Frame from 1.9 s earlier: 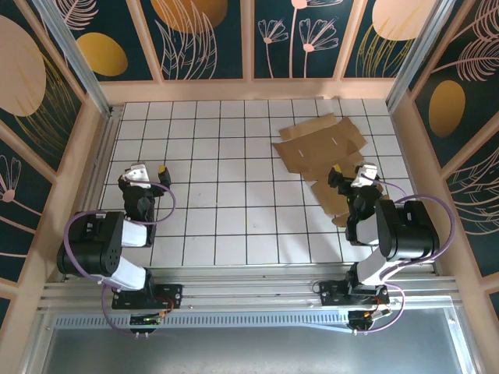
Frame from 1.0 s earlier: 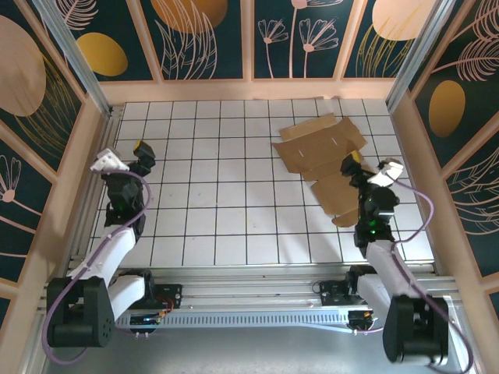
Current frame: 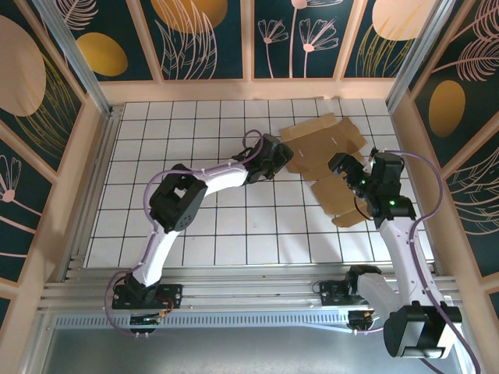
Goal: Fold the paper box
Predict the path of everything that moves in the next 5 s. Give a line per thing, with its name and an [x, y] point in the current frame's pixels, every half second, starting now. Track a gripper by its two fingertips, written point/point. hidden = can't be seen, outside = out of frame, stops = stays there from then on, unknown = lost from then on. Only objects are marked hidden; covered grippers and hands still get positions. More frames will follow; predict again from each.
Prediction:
brown cardboard box: [330, 166] [328, 166] [282, 158] [273, 171] [273, 169] [271, 159] [268, 163] [267, 165] [265, 166] [264, 167] [262, 170]
robot's left gripper: [277, 167]/[288, 154] [286, 160]/[287, 160] [246, 137]/[246, 137] [244, 146]/[244, 146] [244, 141]/[244, 141] [221, 134]/[231, 136] [227, 147]/[236, 147] [240, 131]/[248, 145] [257, 111]/[262, 131] [262, 119]/[266, 137] [264, 127]/[264, 131]
robot's right gripper: [333, 161]/[352, 177] [335, 160]/[354, 177] [321, 147]/[342, 159] [312, 144]/[332, 147] [316, 154]/[319, 155] [318, 141]/[318, 141] [313, 154]/[314, 154] [312, 153]/[312, 153] [309, 154]/[309, 154] [309, 154]/[309, 153] [302, 156]/[313, 152]

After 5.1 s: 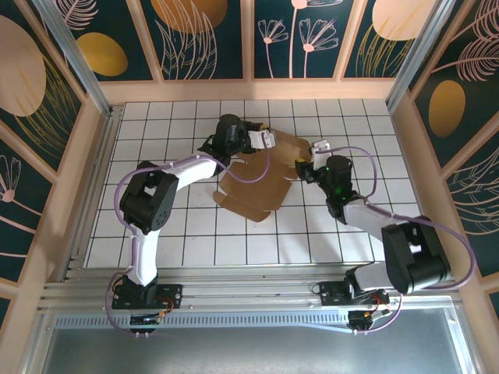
robot's left gripper: [265, 128]/[265, 131] [265, 140]/[266, 141] [265, 141]/[265, 143] [253, 128]/[266, 148] [231, 114]/[244, 111] [241, 135]/[253, 131] [249, 136]/[256, 134] [248, 137]/[256, 134] [217, 132]/[232, 132] [225, 167]/[237, 167] [233, 150]/[244, 151]
robot's right gripper: [300, 158]/[316, 153] [294, 112]/[313, 113] [275, 141]/[288, 145] [275, 140]/[287, 143] [274, 137]/[286, 140] [273, 138]/[285, 141] [271, 137]/[284, 140] [263, 141]/[276, 143] stops

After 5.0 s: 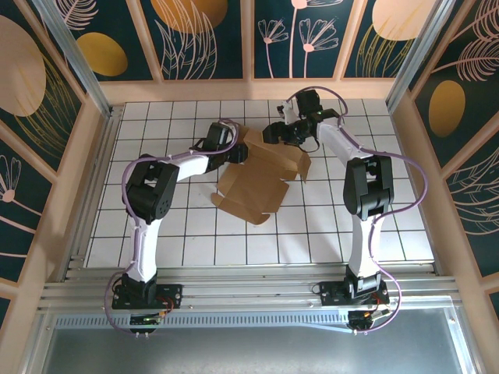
brown cardboard box: [260, 171] [260, 169] [262, 169] [265, 170] [267, 169] [268, 168] [268, 168] [269, 168] [269, 168] [260, 172] [221, 184]
robot's left gripper: [233, 149]/[244, 151] [238, 153]/[247, 155] [248, 155]/[250, 156] [251, 154]/[255, 157] [243, 150]/[252, 156] [225, 116]/[235, 121] [233, 127]/[241, 133] [243, 137]/[245, 139] [244, 138]/[244, 138] [247, 139]/[247, 139] [245, 149]/[246, 150]

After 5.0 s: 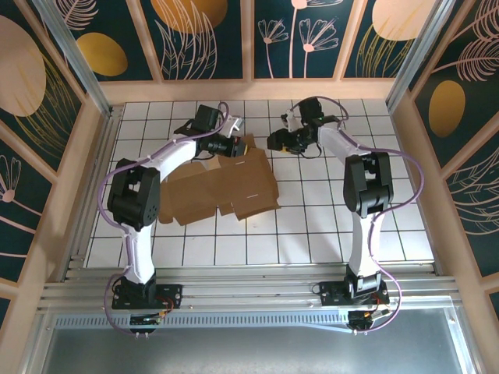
brown cardboard box: [221, 184] [222, 184] [225, 182] [265, 170] [289, 162] [292, 160] [294, 161] [295, 162] [296, 164] stops
robot's left gripper: [245, 149]/[246, 149] [220, 133]/[230, 137] [203, 142]/[220, 145] [204, 143]/[222, 146] [219, 151]/[234, 158] [246, 118]/[256, 131] [262, 119]/[270, 134] [272, 123]/[275, 128] [274, 125]/[274, 125] stops
robot's right gripper: [267, 148]/[278, 150] [267, 165]/[282, 165] [271, 170]/[271, 170] [293, 128]/[293, 128] [298, 140]/[298, 140] [306, 131]/[306, 131] [309, 129]/[310, 129] [307, 131]/[307, 131] [286, 140]/[301, 124] [304, 111]/[321, 112] [300, 131]/[313, 134]

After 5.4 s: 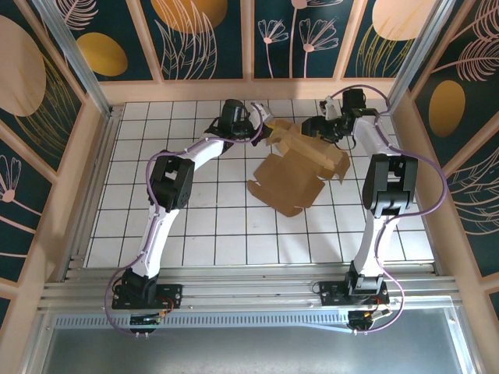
brown cardboard box: [298, 167] [289, 164] [279, 161] [273, 159] [275, 162] [278, 164] [277, 164] [277, 164] [277, 164] [276, 161] [273, 157]
robot's left gripper: [274, 128]/[274, 128] [279, 126]/[280, 127] [282, 129]/[283, 129] [289, 133]/[290, 133] [285, 140]/[291, 141] [279, 141]/[288, 145] [260, 118]/[268, 127] [280, 129]/[284, 142] [291, 133]/[293, 143] [294, 135]/[296, 143] [297, 135]/[298, 141]

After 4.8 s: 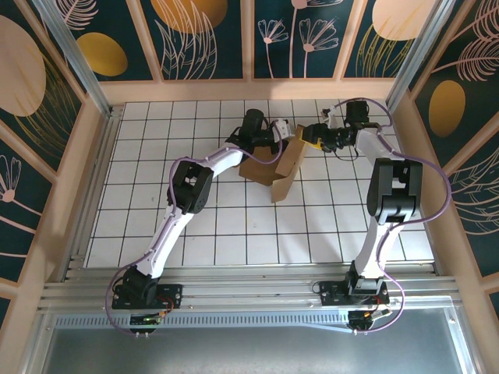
brown cardboard box: [273, 157] [274, 160] [281, 168] [286, 176] [285, 181] [281, 176] [280, 173] [286, 172] [291, 173] [289, 175] [288, 178]
robot's left gripper: [297, 134]/[298, 142] [296, 140]/[297, 143] [297, 141]/[297, 141] [298, 150]/[298, 151] [287, 153]/[288, 155] [295, 143]/[297, 149] [300, 139]/[302, 147] [301, 142]/[301, 143] [296, 141]/[298, 147] [296, 138]/[299, 146] [282, 149]/[289, 159]
robot's right gripper: [299, 138]/[307, 143] [301, 137]/[310, 142] [301, 137]/[311, 142] [310, 130]/[329, 137] [300, 153]/[316, 156] [298, 149]/[311, 151] [300, 148]/[311, 150] [301, 147]/[314, 150] [301, 149]/[315, 153] [300, 150]/[317, 155] [296, 143]/[315, 148]

